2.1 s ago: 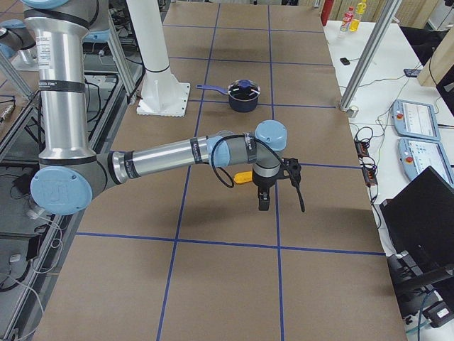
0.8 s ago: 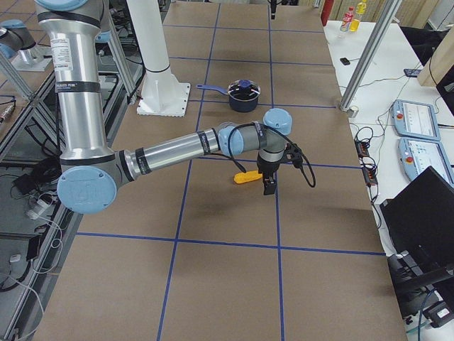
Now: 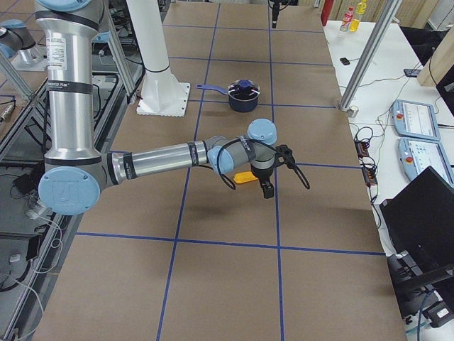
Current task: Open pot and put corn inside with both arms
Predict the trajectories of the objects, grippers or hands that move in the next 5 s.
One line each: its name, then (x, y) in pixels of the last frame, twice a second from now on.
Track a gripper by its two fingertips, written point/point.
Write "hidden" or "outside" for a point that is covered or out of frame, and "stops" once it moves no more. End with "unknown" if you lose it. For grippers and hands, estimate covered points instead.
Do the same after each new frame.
robot's left gripper: (273, 22)/(273, 28) (263, 35)/(262, 41) (255, 47)/(253, 54) (251, 55)/(248, 63) (246, 63)/(243, 71) (243, 67)/(241, 76) stops
robot's right gripper: (258, 177)/(266, 196) (255, 172)/(263, 191) (253, 163)/(260, 181) (252, 159)/(260, 176) (250, 158)/(258, 174) (247, 162)/(255, 177) (246, 164)/(253, 178) (244, 165)/(252, 179) (244, 169)/(250, 181) (245, 172)/(249, 180) (245, 173)/(249, 179)

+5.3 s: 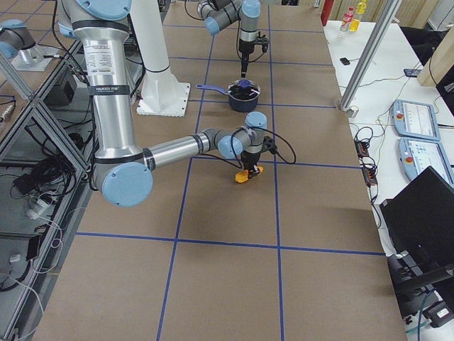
yellow corn cob: (248, 174) (253, 165) (257, 157) (260, 153) (260, 153) (260, 153) (260, 153) (260, 154) (261, 145) (264, 128) (260, 110)
glass lid with blue knob: (244, 89) (244, 89) (244, 89) (244, 89) (244, 89) (244, 89) (244, 89) (244, 89) (247, 83) (252, 73) (257, 64)
robot's left gripper: (244, 68)/(243, 77) (246, 68)/(245, 77) (246, 74)/(244, 83) (246, 76)/(244, 85) (244, 79)/(243, 88) (244, 81)/(243, 89) (243, 83)/(242, 89) (242, 84)/(241, 90) (244, 80)/(243, 86) (252, 69)/(251, 75) (260, 54)/(257, 59)
robot's right gripper: (246, 172)/(249, 177) (249, 163)/(253, 169) (256, 153)/(260, 158) (257, 151)/(261, 156) (258, 151)/(261, 156) (258, 151)/(262, 156) (258, 152)/(262, 157) (257, 152)/(262, 158) (259, 148)/(263, 154) (263, 129)/(267, 134) (259, 106)/(262, 111)

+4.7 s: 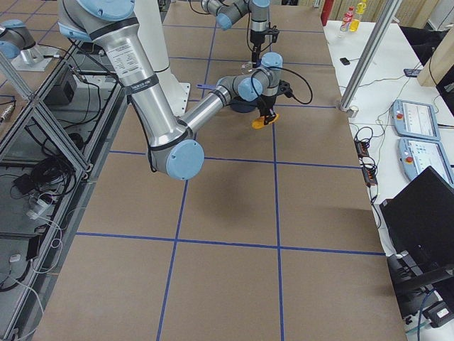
yellow corn cob: (265, 121) (256, 102) (248, 85) (246, 90) (244, 95) stops
glass lid with blue knob: (255, 69) (258, 60) (261, 51) (257, 49) (254, 46) (251, 45) stops
robot's left gripper: (256, 63)/(254, 68) (262, 49)/(259, 54) (264, 39)/(261, 44) (264, 35)/(259, 39) (259, 32)/(254, 36) (254, 33)/(250, 37) (250, 34)/(246, 37) (250, 35)/(246, 38) (251, 35)/(246, 39) (258, 29)/(252, 34) (267, 11)/(264, 16)
robot's right gripper: (262, 119)/(266, 125) (255, 96)/(258, 102) (246, 82)/(249, 88) (242, 80)/(245, 85) (240, 79)/(246, 87) (239, 75)/(248, 87) (242, 75)/(251, 87) (245, 77)/(253, 88) (245, 78)/(254, 90) (250, 82)/(259, 94) (262, 97)/(271, 109)

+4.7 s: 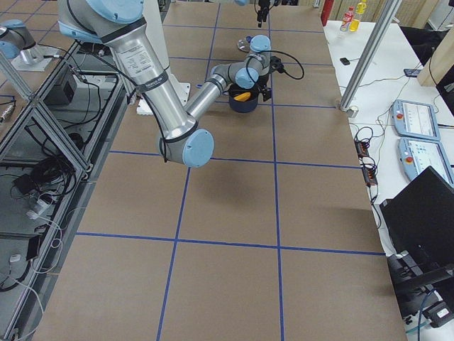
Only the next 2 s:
robot's left gripper: (263, 21)/(258, 26) (268, 5)/(265, 10) outside/(264, 1) outside/(264, 0) outside/(260, 1)
robot's right gripper: (255, 88)/(265, 100) (268, 107)/(277, 120) (281, 150)/(289, 165) (280, 181)/(285, 200) (270, 197)/(272, 220)

